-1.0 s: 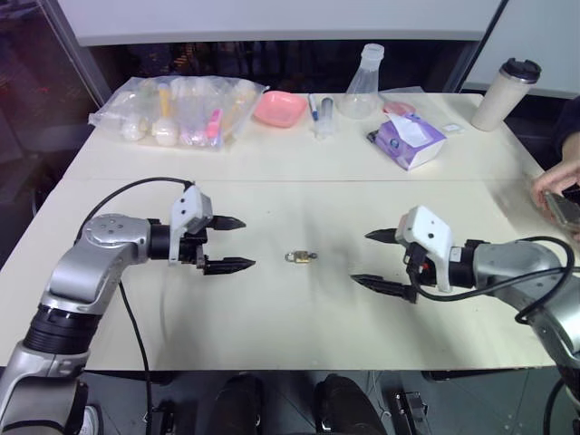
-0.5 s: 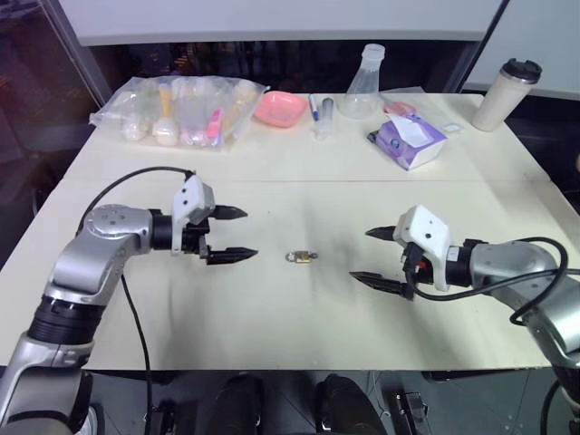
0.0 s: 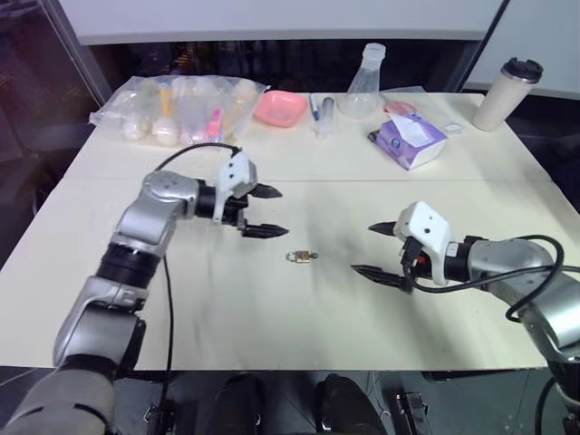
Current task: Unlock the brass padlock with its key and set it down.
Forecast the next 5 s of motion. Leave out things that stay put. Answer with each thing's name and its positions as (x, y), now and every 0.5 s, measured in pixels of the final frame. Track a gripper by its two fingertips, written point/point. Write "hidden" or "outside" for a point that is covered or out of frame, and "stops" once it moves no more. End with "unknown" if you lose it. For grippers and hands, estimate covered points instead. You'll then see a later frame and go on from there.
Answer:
brass padlock: (298, 256) (298, 256) (302, 250) (290, 240) (290, 219) (293, 215) (297, 214) (301, 218) (300, 220) (296, 215) (296, 212)
small silver key: (313, 256) (313, 256) (316, 250) (304, 240) (305, 219) (308, 214) (312, 216) (316, 221) (316, 223) (312, 215) (312, 212)
left gripper: (283, 195)/(290, 231) (295, 237)/(297, 270) (302, 243)/(303, 257) (291, 234)/(292, 245) (292, 215)/(293, 225) (296, 210)/(296, 222) (300, 209)/(299, 221) (304, 211)/(303, 225) (303, 213)/(302, 228) (299, 209)/(299, 222) (298, 207)/(299, 219)
right gripper: (367, 228)/(351, 266) (372, 237)/(353, 274) (378, 239)/(357, 276) (359, 215)/(342, 257) (322, 196)/(317, 237) (307, 207)/(308, 219) (308, 214)/(309, 217) (311, 219)/(312, 222) (315, 220)/(316, 230) (312, 209)/(314, 230) (301, 197)/(302, 224)

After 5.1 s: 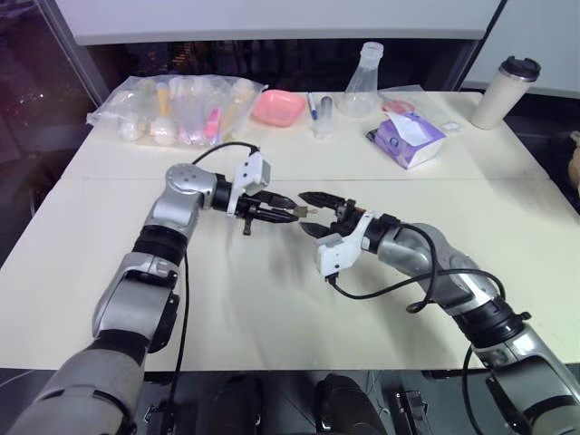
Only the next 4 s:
brass padlock: (295, 211) (295, 210) (295, 210) (293, 208) (293, 208) (295, 207) (298, 206) (307, 213) (310, 218)
small silver key: (312, 211) hidden hidden hidden hidden hidden hidden hidden (319, 229)
left gripper: (298, 207)/(299, 218) (297, 205)/(298, 217) (289, 180)/(296, 214) (283, 180)/(286, 189) (289, 195)/(289, 199) (288, 202)/(288, 206) (280, 203)/(281, 206) (260, 208)/(261, 212) (256, 209)/(256, 213)
right gripper: (298, 195)/(299, 223) (295, 206)/(295, 213) (295, 206)/(296, 213) (294, 204)/(295, 211) (294, 204)/(296, 211) (295, 203)/(297, 211) (297, 203)/(299, 212) (305, 209)/(308, 222) (308, 216)/(312, 255)

